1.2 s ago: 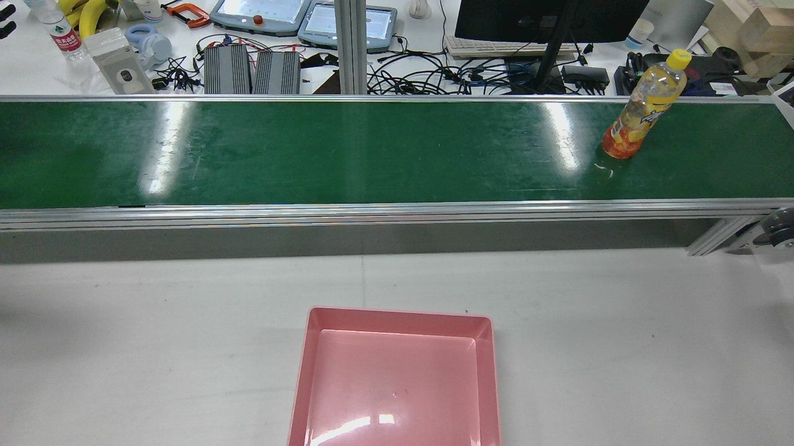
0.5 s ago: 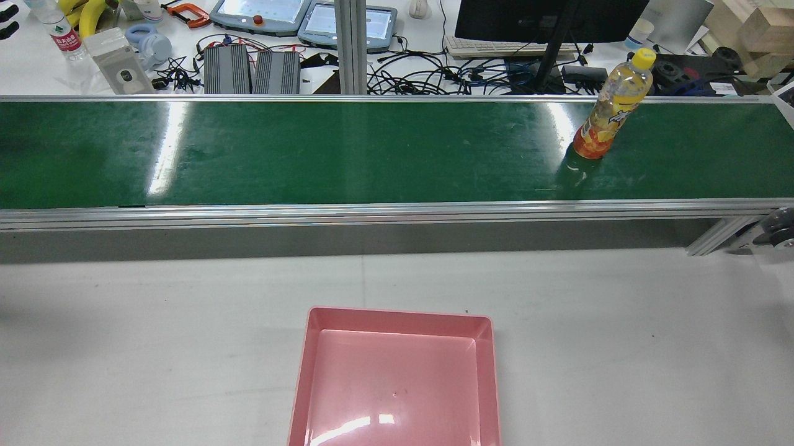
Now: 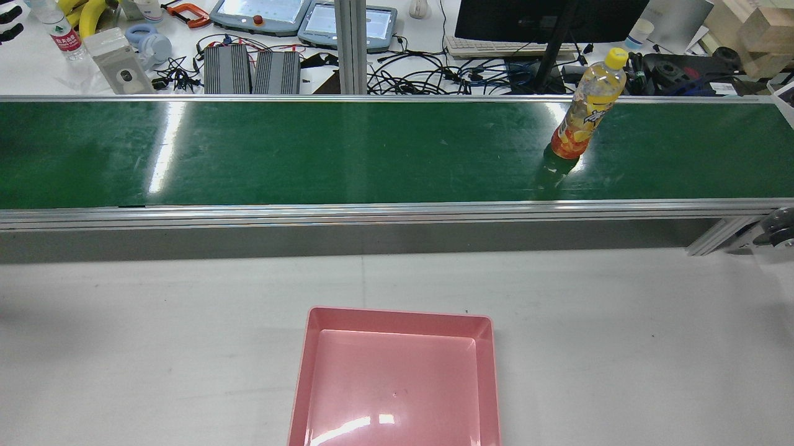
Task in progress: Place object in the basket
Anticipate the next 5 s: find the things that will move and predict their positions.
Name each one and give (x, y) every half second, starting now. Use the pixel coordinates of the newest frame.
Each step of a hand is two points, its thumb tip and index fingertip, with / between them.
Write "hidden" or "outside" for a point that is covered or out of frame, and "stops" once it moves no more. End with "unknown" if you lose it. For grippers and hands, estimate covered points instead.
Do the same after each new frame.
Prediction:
orange drink bottle with yellow cap: (589, 105) (563, 105) (539, 105) (514, 105) (489, 105) (463, 105) (437, 104) (410, 104) (383, 104) (357, 104) (329, 104)
left robot hand: (0, 59)/(21, 9) (0, 66)/(28, 9) (0, 74)/(34, 12) (0, 74)/(35, 12) (0, 74)/(35, 12) (0, 74)/(35, 12) (0, 74)/(35, 12) (0, 74)/(35, 12) (1, 74)/(40, 8) (31, 78)/(70, 3) (117, 89)/(141, 9)

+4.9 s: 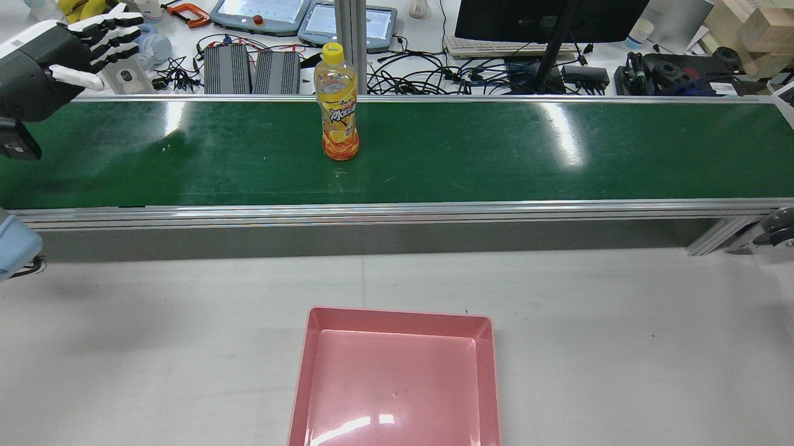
orange drink bottle with yellow cap: (337, 104) (308, 104) (279, 103) (252, 103) (237, 103) (236, 97) (263, 97) (337, 175) (401, 280) (416, 330) (375, 417)
left robot hand: (102, 85)/(125, 5) (158, 98)/(181, 18) (201, 112)/(237, 41) (223, 115)/(251, 43) (250, 111)/(265, 72) (267, 98)/(274, 78) (296, 99)/(303, 80) (368, 184)/(380, 164) (431, 297)/(451, 268) (445, 352)/(484, 303) (394, 380)/(479, 240)

